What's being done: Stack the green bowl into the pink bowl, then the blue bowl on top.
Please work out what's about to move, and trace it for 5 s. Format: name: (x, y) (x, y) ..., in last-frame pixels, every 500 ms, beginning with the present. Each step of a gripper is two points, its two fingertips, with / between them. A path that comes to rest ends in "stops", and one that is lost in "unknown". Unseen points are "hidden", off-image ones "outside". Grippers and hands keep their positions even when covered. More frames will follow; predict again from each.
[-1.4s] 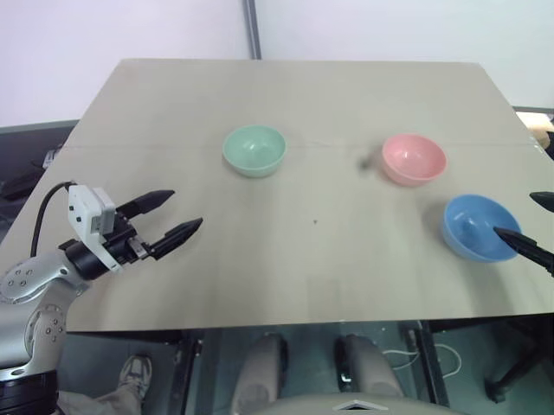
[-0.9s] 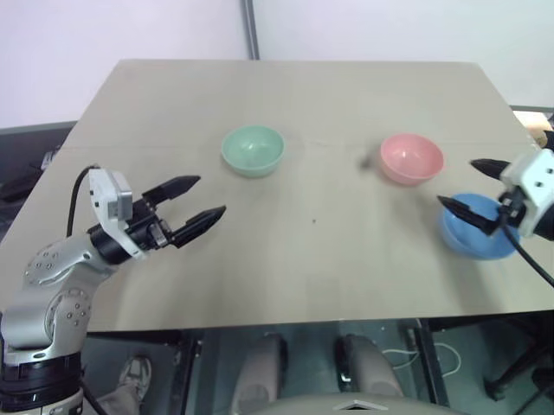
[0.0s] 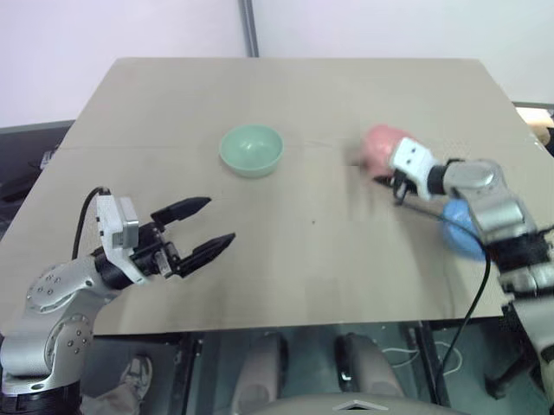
pink bowl: (390, 153) (342, 183) (324, 203) (313, 209) stops
green bowl: (253, 151) (253, 151) (253, 151) (264, 147) (294, 138) (316, 190) (313, 204) stops
blue bowl: (480, 227) (480, 227) (480, 227) (480, 227) (480, 227) (480, 227) (475, 225) (479, 224) (431, 169) (351, 167) (316, 190)
left gripper: (211, 199)/(235, 233) (202, 175)/(226, 209) (205, 148)/(227, 188) (229, 141)/(241, 175) (273, 162)/(277, 176) (301, 192)/(288, 218) (262, 154)/(266, 195) (255, 172)/(264, 214) (236, 189)/(240, 231) (224, 191)/(231, 231) (224, 192)/(232, 231)
right gripper: (386, 166)/(372, 179) (357, 187)/(342, 206) (355, 189)/(341, 217) (369, 181)/(352, 211) (382, 174)/(361, 203) (407, 178)/(382, 205) (451, 204)/(417, 230) (459, 229)/(439, 242) (430, 188)/(399, 195) (355, 190)/(328, 203) (310, 195)/(303, 217)

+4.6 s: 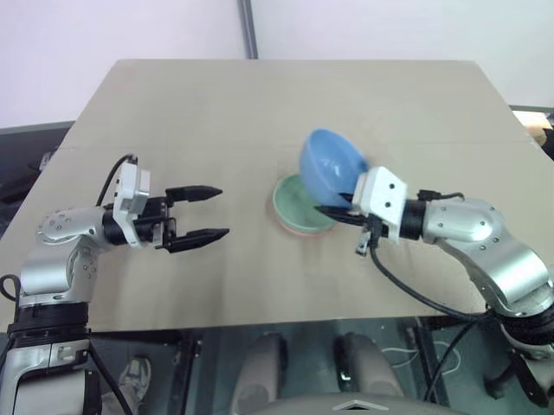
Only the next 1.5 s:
blue bowl: (334, 169) (313, 194) stops
left gripper: (222, 191)/(230, 230) (224, 191)/(233, 230) (220, 195)/(237, 229) (211, 209)/(235, 239)
right gripper: (338, 194)/(313, 207) (306, 193)/(301, 219) (360, 188)/(343, 228) (435, 206)/(409, 238)

